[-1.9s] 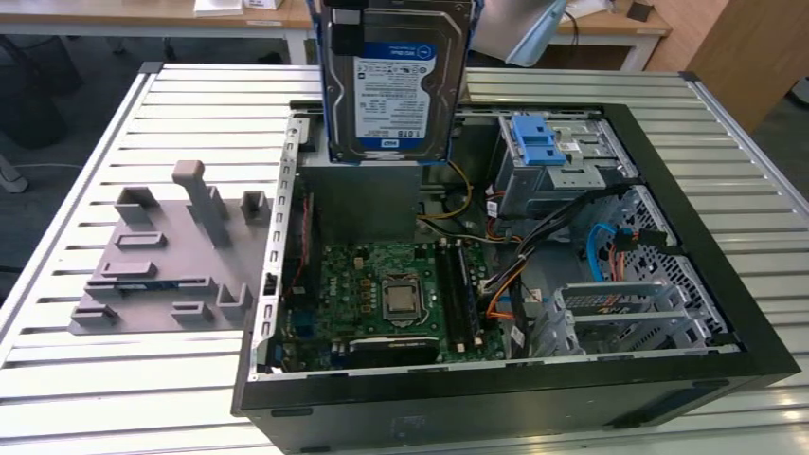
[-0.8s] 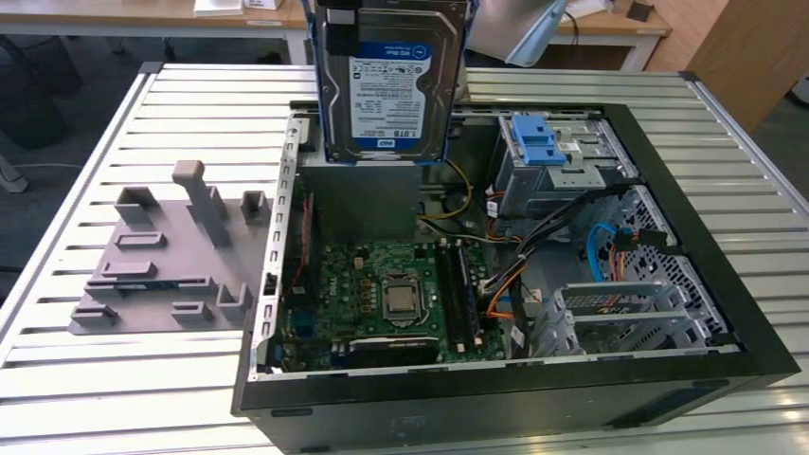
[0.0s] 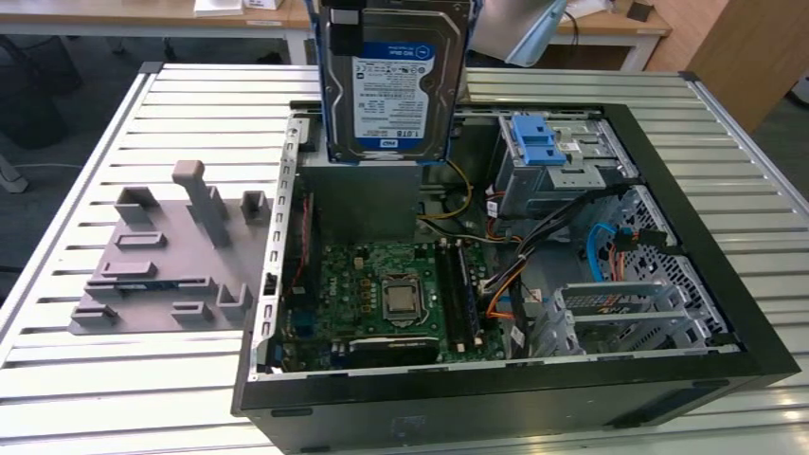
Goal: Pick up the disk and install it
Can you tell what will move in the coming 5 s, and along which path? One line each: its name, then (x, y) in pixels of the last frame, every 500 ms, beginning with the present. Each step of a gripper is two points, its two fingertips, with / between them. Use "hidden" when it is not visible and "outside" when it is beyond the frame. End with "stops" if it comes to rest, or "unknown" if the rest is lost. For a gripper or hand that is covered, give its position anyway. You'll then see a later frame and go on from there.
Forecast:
hard disk in blue caddy: (392, 73) (414, 73) (428, 73) (431, 73) (434, 73) (436, 74) (438, 75) (441, 78) (444, 80) (449, 84) (455, 88)
gripper: (346, 37)/(345, 56) (357, 37)/(357, 56) (385, 37)/(386, 56) (388, 37)/(390, 56) (391, 37)/(392, 56) (393, 37)/(394, 56) (395, 37)/(396, 56) (395, 41)/(397, 60) (399, 43)/(401, 63) (406, 44)/(408, 64) (414, 47)/(416, 67)

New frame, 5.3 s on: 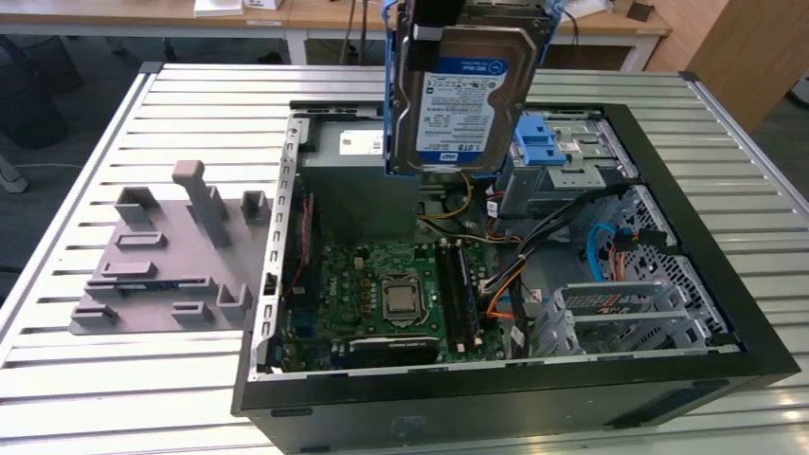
hard disk in blue caddy: (459, 90) (462, 94) (465, 98) (470, 102) (479, 106) (488, 110) (491, 113) (493, 116) (494, 118) (495, 121) (496, 124)
gripper: (416, 49)/(418, 69) (418, 52)/(421, 72) (419, 55)/(423, 76) (422, 59)/(425, 80) (433, 67)/(437, 88) (443, 67)/(448, 89) (446, 69)/(450, 91) (447, 71)/(451, 93) (448, 75)/(452, 97) (449, 79)/(453, 102) (450, 82)/(455, 105)

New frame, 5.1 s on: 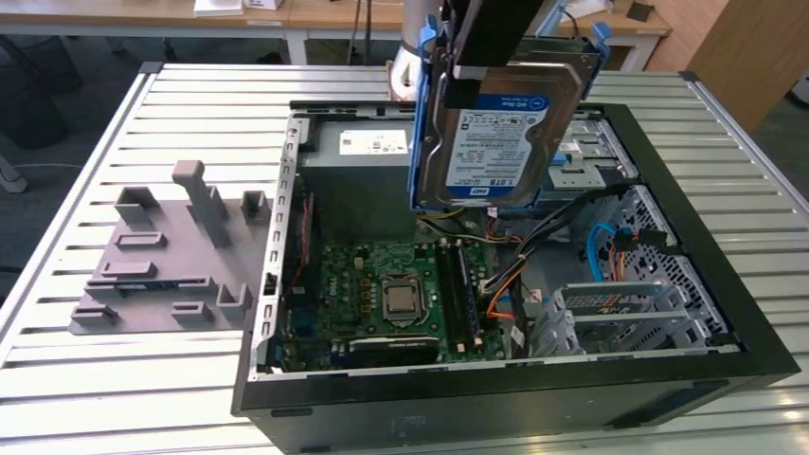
hard disk in blue caddy: (497, 125) (504, 127) (513, 128) (515, 131) (518, 135) (525, 142) (530, 147) (531, 149) (533, 154) (537, 157) (544, 158)
gripper: (450, 82)/(455, 105) (457, 83)/(463, 106) (469, 83)/(475, 107) (471, 86)/(478, 110) (473, 92)/(479, 116) (488, 102)/(496, 127) (485, 103)/(492, 128) (485, 106)/(493, 131) (487, 110)/(494, 136) (490, 114)/(498, 140) (495, 115)/(504, 141)

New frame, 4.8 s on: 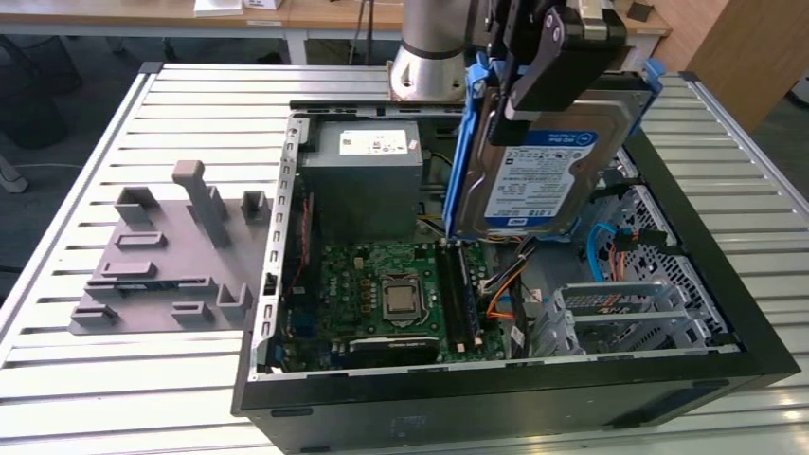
hard disk in blue caddy: (540, 158) (550, 159) (558, 161) (561, 163) (563, 169) (566, 174) (572, 177) (577, 181) (580, 188) (583, 194) (586, 198)
gripper: (493, 115)/(501, 141) (502, 116)/(510, 142) (514, 116)/(523, 142) (516, 119)/(525, 145) (517, 124)/(527, 150) (519, 130)/(528, 157) (523, 133)/(533, 160) (531, 135)/(541, 163) (534, 143)/(544, 171) (536, 150)/(547, 179) (541, 154)/(552, 183)

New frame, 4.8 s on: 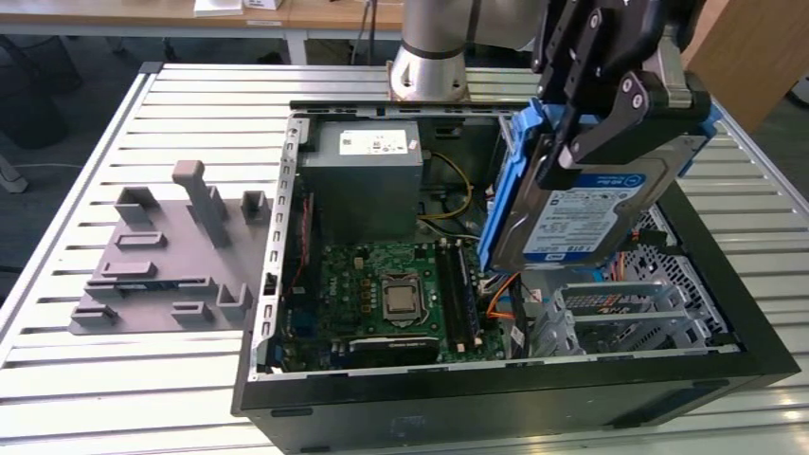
hard disk in blue caddy: (585, 197) (587, 199) (589, 200) (590, 201) (591, 203) (594, 204) (597, 205) (599, 206) (601, 208) (602, 211) (604, 215)
gripper: (538, 153)/(549, 182) (543, 154)/(555, 183) (543, 155)/(555, 184) (544, 157)/(555, 186) (544, 159)/(556, 189) (547, 160)/(559, 190) (551, 161)/(562, 190) (553, 162)/(565, 191) (555, 164)/(567, 194) (556, 169)/(568, 199) (557, 173)/(569, 203)

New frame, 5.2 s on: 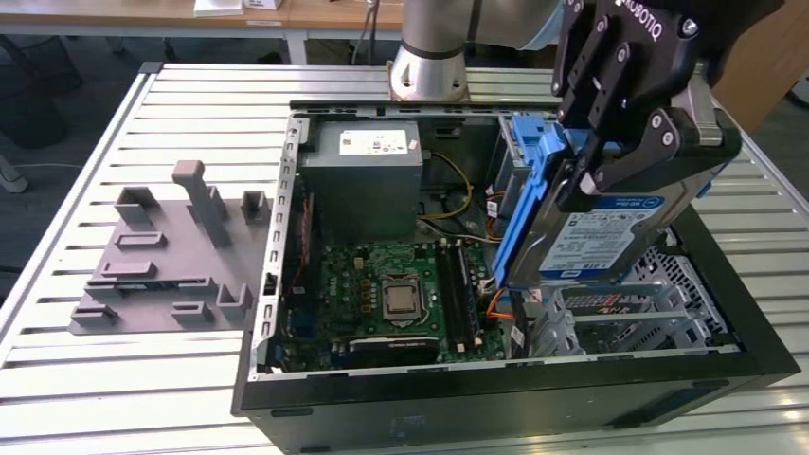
hard disk in blue caddy: (604, 216) (608, 218) (612, 219) (616, 221) (621, 224) (626, 226) (631, 228) (636, 230) (642, 231) (650, 232) (656, 233)
gripper: (557, 174)/(570, 204) (558, 176)/(570, 207) (563, 177)/(575, 208) (570, 178)/(583, 208) (577, 180)/(590, 210) (581, 184)/(594, 214) (585, 187)/(599, 217) (592, 189)/(606, 219) (600, 190)/(614, 220) (609, 191)/(624, 221) (618, 191)/(633, 221)

